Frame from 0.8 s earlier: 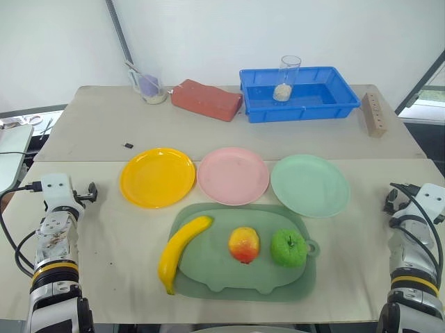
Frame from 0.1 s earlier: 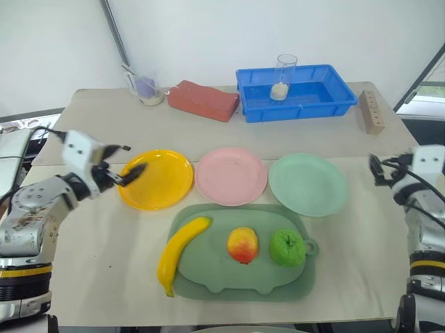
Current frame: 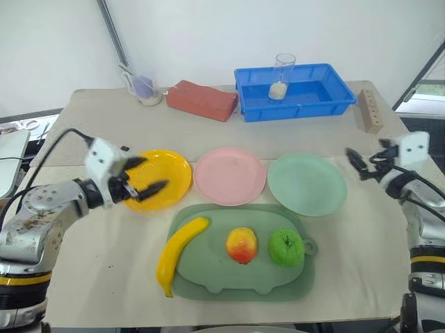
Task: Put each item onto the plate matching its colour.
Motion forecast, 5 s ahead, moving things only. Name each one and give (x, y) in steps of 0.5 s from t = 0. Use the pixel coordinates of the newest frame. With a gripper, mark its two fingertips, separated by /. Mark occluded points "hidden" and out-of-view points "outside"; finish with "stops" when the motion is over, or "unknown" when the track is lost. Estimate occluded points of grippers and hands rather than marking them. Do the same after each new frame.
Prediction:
yellow banana: (175, 251) (181, 249) (178, 240) (166, 196) (162, 171) (163, 173) (165, 175) stops
red-yellow pomegranate: (242, 246) (246, 245) (248, 245) (248, 245) (248, 245) (247, 244) (251, 243) (254, 241) (249, 210) (249, 166) (249, 170)
green apple: (286, 248) (291, 249) (293, 250) (293, 250) (293, 249) (292, 249) (294, 247) stops
left gripper: (147, 159)/(168, 182) (178, 207)/(189, 235) (187, 221)/(195, 243) (169, 182)/(180, 195) (175, 168)/(184, 185) (212, 192)/(210, 223) (241, 210)/(232, 246) (255, 221)/(244, 253) (248, 195)/(244, 222) (243, 159)/(246, 185) (240, 181)/(232, 215)
right gripper: (380, 141)/(347, 149) (288, 182)/(280, 215) (249, 198)/(250, 239) (244, 160)/(235, 195) (250, 146)/(236, 177) (271, 173)/(262, 205) (286, 201)/(279, 238) (291, 216)/(285, 256) (295, 191)/(284, 227) (304, 163)/(286, 192) (304, 203)/(295, 236)

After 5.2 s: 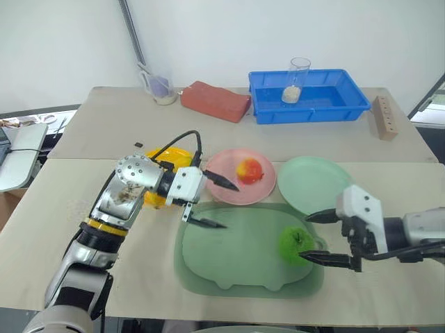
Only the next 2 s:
red-yellow pomegranate: (250, 171) (252, 173) (261, 176) stops
green apple: (297, 245) (295, 243) (298, 198) (318, 183) (318, 185)
left gripper: (239, 190)/(227, 227) (247, 204)/(232, 244) (249, 172)/(243, 212) (239, 149)/(246, 182) (225, 142)/(235, 173)
right gripper: (305, 219)/(298, 254) (300, 227)/(294, 259) (309, 186)/(299, 209) (335, 169)/(316, 185) (344, 161)/(322, 179)

